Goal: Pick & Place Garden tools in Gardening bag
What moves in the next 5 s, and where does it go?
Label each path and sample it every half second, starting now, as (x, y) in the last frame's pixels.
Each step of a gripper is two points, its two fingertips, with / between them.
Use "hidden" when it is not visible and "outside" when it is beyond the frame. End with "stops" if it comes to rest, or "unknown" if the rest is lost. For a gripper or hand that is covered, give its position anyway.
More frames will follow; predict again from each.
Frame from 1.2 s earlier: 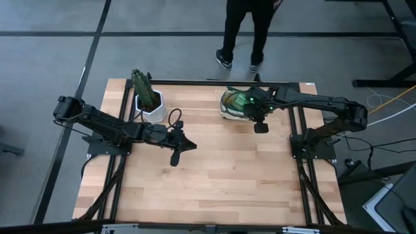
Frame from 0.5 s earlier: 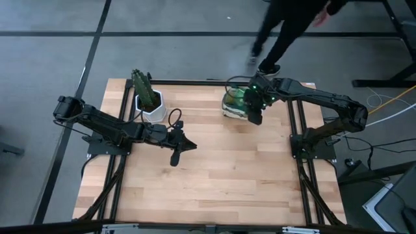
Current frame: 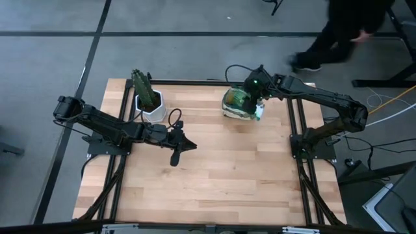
robot's right gripper: (243, 100)/(247, 91) (241, 104)/(244, 97) (247, 107)/(250, 101) (242, 114)/(245, 109) (241, 136)/(242, 130) (245, 138)/(246, 130) (250, 137)/(250, 129) stops

